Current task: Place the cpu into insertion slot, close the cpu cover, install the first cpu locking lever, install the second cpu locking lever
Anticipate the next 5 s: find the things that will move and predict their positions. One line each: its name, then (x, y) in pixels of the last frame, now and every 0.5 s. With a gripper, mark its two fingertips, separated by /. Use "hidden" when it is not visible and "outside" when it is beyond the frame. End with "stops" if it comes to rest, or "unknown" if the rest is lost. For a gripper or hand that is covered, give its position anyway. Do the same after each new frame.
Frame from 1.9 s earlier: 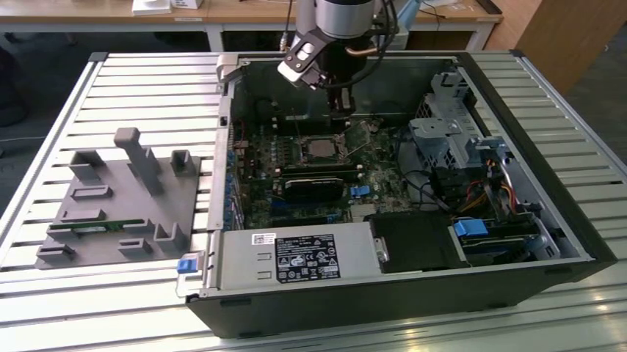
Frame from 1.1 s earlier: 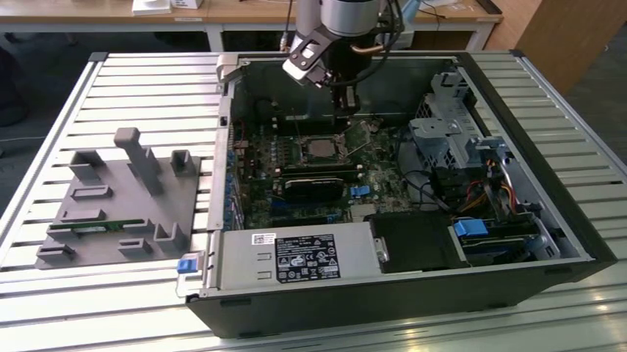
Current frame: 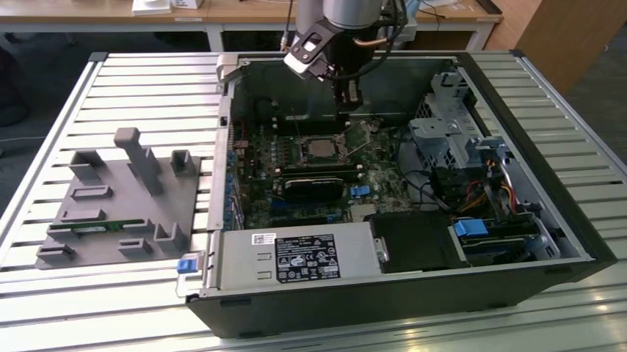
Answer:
gripper: (341, 128)/(340, 127) (343, 128)/(343, 127) (344, 127)/(344, 126) (345, 124)/(345, 123) (346, 124)/(346, 123) (348, 124)/(348, 123) (351, 123)/(351, 123) (354, 123)/(354, 122) (356, 124)/(355, 123) (358, 126)/(358, 125) (363, 127)/(363, 126)

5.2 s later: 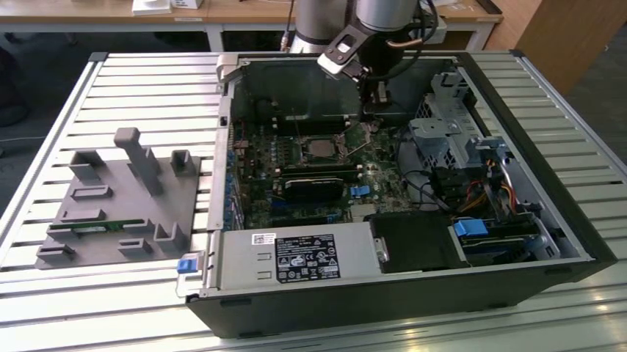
gripper: (364, 128)/(364, 127) (366, 129)/(365, 128) (369, 129)/(368, 128) (373, 129)/(372, 128) (376, 130)/(375, 129) (377, 132)/(377, 131) (376, 134)/(376, 133) (377, 135)/(377, 134) (376, 137)/(376, 136) (372, 137)/(371, 136) (364, 137)/(364, 136)

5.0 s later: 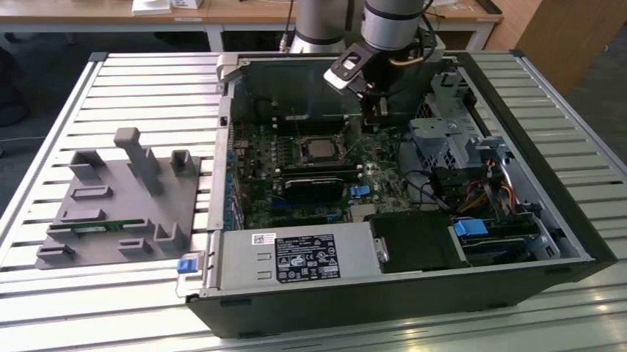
metal cpu socket cover: (351, 135) (346, 134) (341, 133) (331, 140) (321, 149) stops
gripper: (364, 137)/(364, 136) (357, 138)/(356, 137) (351, 138)/(351, 138) (347, 139)/(347, 138) (345, 141)/(345, 140) (343, 143)/(343, 142) (340, 143)/(340, 142) (336, 144)/(336, 143) (332, 144)/(332, 143) (328, 144)/(328, 143) (326, 144)/(325, 143)

